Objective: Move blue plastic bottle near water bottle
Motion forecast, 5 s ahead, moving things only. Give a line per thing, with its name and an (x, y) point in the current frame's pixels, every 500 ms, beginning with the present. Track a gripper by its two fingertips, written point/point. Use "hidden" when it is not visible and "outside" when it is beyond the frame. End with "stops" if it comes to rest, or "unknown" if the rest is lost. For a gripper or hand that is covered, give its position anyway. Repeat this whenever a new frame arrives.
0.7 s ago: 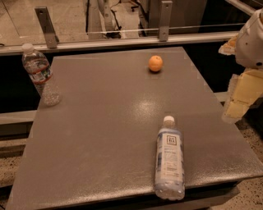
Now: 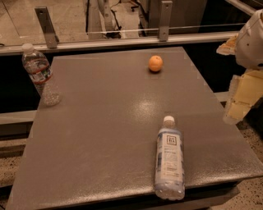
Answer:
blue plastic bottle with white label: (170, 160) (170, 160) (170, 160) (170, 160) (170, 160) (168, 160) (163, 151) (158, 143) (158, 143) (145, 130) (126, 111)
robot gripper: (217, 52)/(227, 122) (197, 73)/(228, 151) (173, 98)/(223, 174) (150, 120)/(215, 187) (134, 130)/(206, 187) (142, 144)/(190, 181) (144, 140)/(178, 168) (142, 131)/(172, 158) (142, 131)/(172, 158) (131, 119)/(159, 145) (113, 101)/(138, 124)

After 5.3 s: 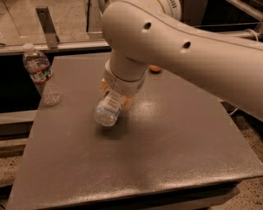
blue plastic bottle with white label: (113, 100) (101, 92) (95, 89) (90, 88) (86, 87) (84, 87) stops
robot gripper: (101, 90)/(125, 111) (90, 84)/(112, 103) (83, 81)/(105, 100) (79, 80)/(101, 98) (74, 79)/(97, 97) (68, 75)/(103, 100) (63, 68)/(111, 101) (70, 59)/(118, 99) (88, 46)/(131, 97) (120, 38)/(154, 101) (164, 39)/(182, 112)

